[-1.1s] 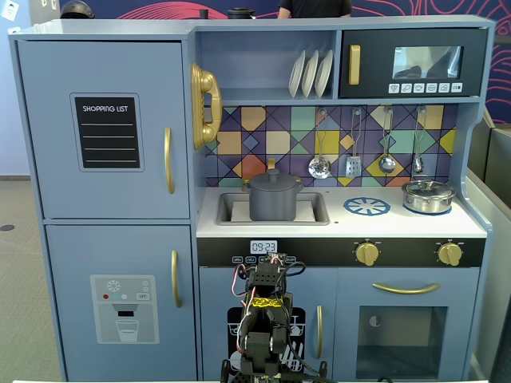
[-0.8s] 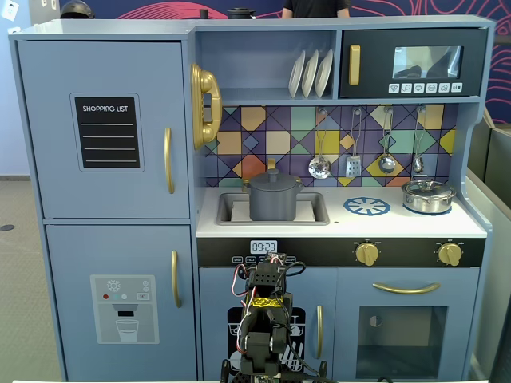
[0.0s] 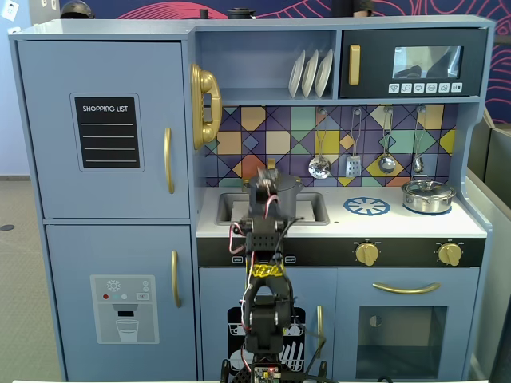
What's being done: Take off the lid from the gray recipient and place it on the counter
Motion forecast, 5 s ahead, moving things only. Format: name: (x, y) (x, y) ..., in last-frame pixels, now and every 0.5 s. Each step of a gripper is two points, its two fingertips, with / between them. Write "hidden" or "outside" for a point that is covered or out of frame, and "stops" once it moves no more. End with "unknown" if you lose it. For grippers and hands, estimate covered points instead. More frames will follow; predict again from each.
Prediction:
gray pot lid: (273, 180) (273, 180) (273, 180) (273, 180) (268, 172) (284, 176) (316, 194) (347, 211) (360, 218) stops
black robot gripper: (264, 203)/(271, 203) (261, 176)/(273, 176) (262, 172)/(276, 172) (266, 172)/(278, 172) (264, 164)/(273, 164) (280, 169)/(289, 169) (313, 185)/(321, 186) (345, 201)/(353, 204) (356, 206)/(367, 210) (353, 203)/(370, 208) (309, 215)/(320, 217)

